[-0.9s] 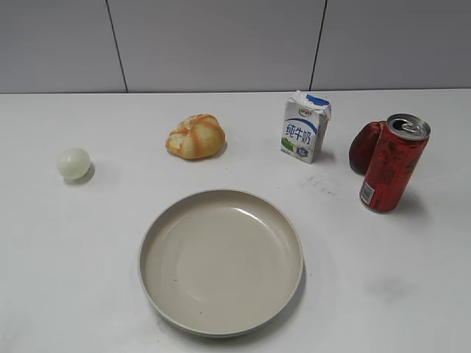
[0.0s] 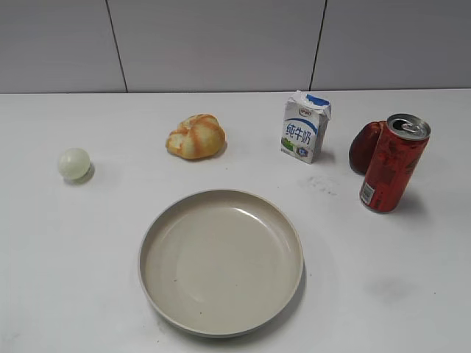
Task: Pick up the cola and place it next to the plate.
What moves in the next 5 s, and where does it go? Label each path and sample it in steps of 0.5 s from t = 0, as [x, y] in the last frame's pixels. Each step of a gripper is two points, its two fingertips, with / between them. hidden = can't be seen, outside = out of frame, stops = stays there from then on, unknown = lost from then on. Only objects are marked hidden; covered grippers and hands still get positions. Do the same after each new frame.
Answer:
red cola can: [394, 163] [394, 163] [394, 163] [394, 163] [394, 163] [394, 163] [394, 163] [394, 163] [394, 163] [396, 164] [395, 150]
robot's right gripper: outside outside outside [412, 91]/[466, 95] [390, 107]/[438, 109] [387, 120]/[435, 122] [383, 122]/[431, 122] [384, 124]/[431, 122] [380, 137]/[425, 135] [385, 143]/[425, 142] [385, 111]/[428, 112]

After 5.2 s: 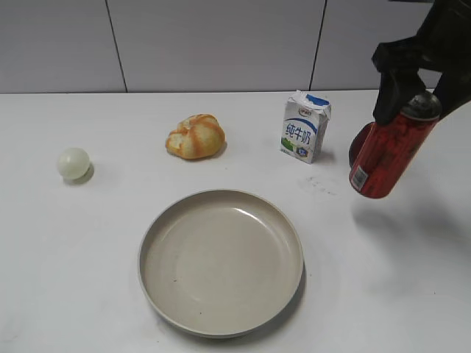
red cola can: [394, 146] [368, 211] [355, 224] [344, 229] [340, 235] stops
robot's right gripper: [381, 121]/[426, 119] [354, 203]/[401, 190] [330, 205]/[374, 193] [325, 212]/[369, 200] [319, 220]/[366, 208] [316, 173]/[363, 161] [391, 78]/[440, 75] [459, 80]/outside outside outside outside

